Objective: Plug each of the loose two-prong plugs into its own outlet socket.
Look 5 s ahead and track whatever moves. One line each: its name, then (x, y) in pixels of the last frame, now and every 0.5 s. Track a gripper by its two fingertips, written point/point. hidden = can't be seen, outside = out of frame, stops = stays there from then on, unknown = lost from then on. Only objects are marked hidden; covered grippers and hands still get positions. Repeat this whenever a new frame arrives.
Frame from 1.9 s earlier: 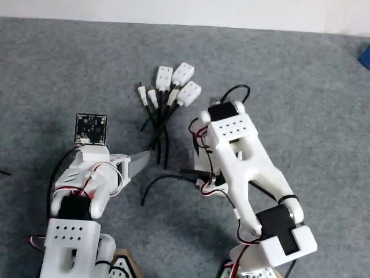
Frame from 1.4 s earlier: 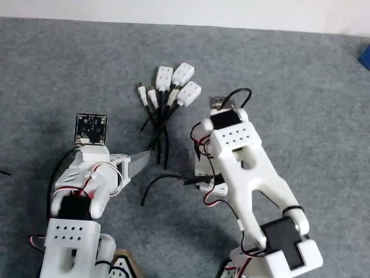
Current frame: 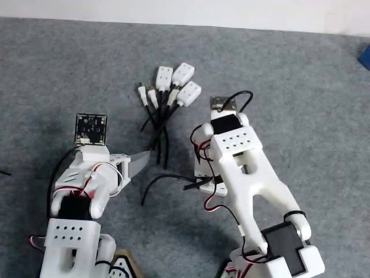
white outlet socket with black cord: (199, 186) (199, 184) (199, 186) (199, 183) (201, 178) (203, 177) (205, 176) (207, 176) (207, 176) (207, 176) hidden
white two-prong plug with black cord: (205, 182) (202, 177) (200, 196) (198, 181) (200, 169) (204, 163) (211, 162) (217, 160) (220, 161) (222, 164) hidden
left gripper: (150, 151)/(149, 155) (150, 151)/(149, 155) (150, 151)/(149, 155) (150, 151)/(149, 155) (150, 151)/(149, 155) (161, 161)/(160, 159) (180, 178)/(178, 165) (200, 195)/(196, 171) (208, 193)/(206, 171) (214, 188)/(213, 168) (146, 117)/(139, 103)
right gripper: (208, 181)/(219, 180) (207, 177)/(217, 176) (203, 185)/(215, 184) (203, 181)/(215, 180) (203, 171)/(219, 170) (213, 172)/(229, 172) (229, 181)/(242, 182) (245, 190)/(255, 191) stops

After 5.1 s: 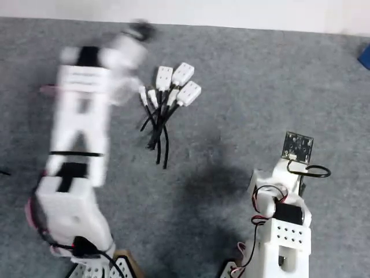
white outlet socket with black cord: (180, 104) (180, 104) (180, 104) (180, 104) (180, 104) (180, 104) (180, 104) hidden (183, 104) (192, 111) (191, 133)
left gripper: (128, 100)/(120, 87) outside outside outside (110, 91)/(95, 85) (177, 103)/(163, 94) (183, 108)/(169, 95) (196, 115)/(180, 96) (192, 109)/(180, 97) (200, 117)/(190, 106) (202, 140)/(195, 127)

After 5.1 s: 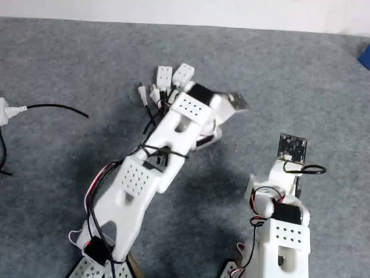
white outlet socket with black cord: (191, 138) (166, 192) (149, 202) (149, 203) (150, 208) (150, 214) (150, 218) (150, 219) (147, 222) (150, 216) (150, 215)
left gripper: (202, 145)/(196, 131) (176, 199)/(173, 185) (147, 217)/(147, 194) (158, 183)/(151, 169) (157, 199)/(153, 184) (155, 216)/(154, 199) (156, 226)/(157, 208) (160, 228)/(161, 211) (165, 237)/(163, 216) (170, 215)/(165, 200) (162, 177)/(156, 165)
right gripper: (245, 196)/(255, 196) (247, 197)/(256, 197) (247, 197)/(256, 197) (247, 197)/(256, 197) (246, 197)/(255, 198) (244, 197)/(254, 198) (243, 197)/(253, 198) (243, 197)/(253, 198) (243, 197)/(253, 198) (243, 196)/(253, 197) (238, 185)/(249, 186)

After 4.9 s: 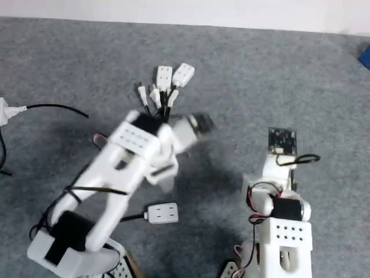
white two-prong plug with black cord: (150, 115) (150, 115) (150, 115) (150, 115) (149, 115) (147, 115) hidden hidden hidden (207, 175) (209, 176)
left gripper: (168, 192)/(161, 178) (147, 141)/(140, 132) (146, 124)/(136, 116) (153, 110)/(139, 103) (153, 103)/(139, 97) (147, 102)/(135, 96) (140, 102)/(131, 97) (134, 102)/(127, 97) (154, 104)/(148, 99) (205, 150)/(202, 141) (233, 170)/(229, 158)
right gripper: (242, 192)/(252, 193) (216, 147)/(230, 145) (202, 111)/(219, 108) (220, 110)/(237, 109) (229, 137)/(246, 136) (234, 182)/(250, 182) (234, 182)/(250, 182) (233, 182)/(249, 182) (242, 176)/(258, 177) (254, 188)/(269, 191) (258, 202)/(272, 204)

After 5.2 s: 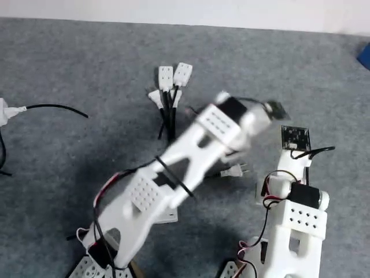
white two-prong plug with black cord: (210, 176) (210, 176) (210, 176) (210, 175) (210, 174) (210, 171) (210, 169) (213, 165) (220, 150) (230, 136) (227, 134)
left gripper: (236, 163)/(231, 152) (173, 134)/(165, 127) (144, 126)/(133, 124) (145, 128)/(134, 126) (145, 128)/(134, 126) (145, 128)/(134, 126) (145, 128)/(134, 126) (147, 130)/(136, 127) (151, 135)/(141, 131) (146, 128)/(136, 123) (140, 126)/(132, 125)
right gripper: (257, 203)/(272, 206) (241, 183)/(256, 189) (222, 170)/(239, 183) (220, 168)/(234, 183) (223, 167)/(233, 178) (225, 163)/(233, 173) (224, 158)/(232, 167) (220, 150)/(228, 156) (215, 135)/(224, 134) (212, 140)/(221, 134) (199, 167)/(208, 160)

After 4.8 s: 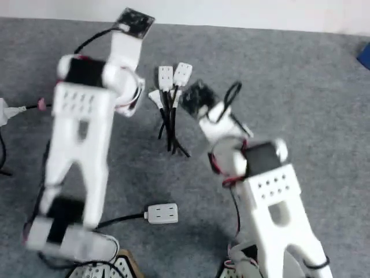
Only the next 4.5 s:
white two-prong plug with black cord: (238, 127) (209, 144) (202, 148) (194, 152) (191, 152) (192, 150) (188, 158) (175, 168) (169, 170) (169, 170)
left gripper: (134, 113)/(125, 107) (148, 145)/(143, 151) (152, 152)/(146, 157) (157, 159)/(150, 163) (158, 159)/(153, 164) (163, 164)/(157, 169) (147, 159)/(142, 164) (134, 153)/(131, 158) stops
right gripper: (213, 161)/(221, 153) (179, 177)/(187, 170) (171, 181)/(179, 175) (163, 186)/(171, 179) (160, 187)/(168, 180) (160, 185)/(168, 178) (162, 197)/(171, 190) (160, 208)/(169, 201) stops

